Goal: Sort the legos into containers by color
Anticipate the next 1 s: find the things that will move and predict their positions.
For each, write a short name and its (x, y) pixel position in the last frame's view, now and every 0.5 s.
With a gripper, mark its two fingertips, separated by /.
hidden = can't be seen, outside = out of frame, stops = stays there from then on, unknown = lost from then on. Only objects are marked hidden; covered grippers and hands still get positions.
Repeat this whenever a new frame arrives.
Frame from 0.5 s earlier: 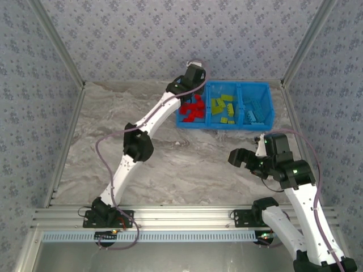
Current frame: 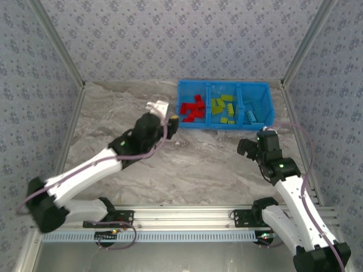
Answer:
robot's left gripper: (162, 113)/(175, 117) (106, 140)/(129, 140) (99, 142)/(119, 141)
robot's right gripper: (243, 144)/(265, 151) (251, 138)/(271, 142) (246, 131)/(265, 133)

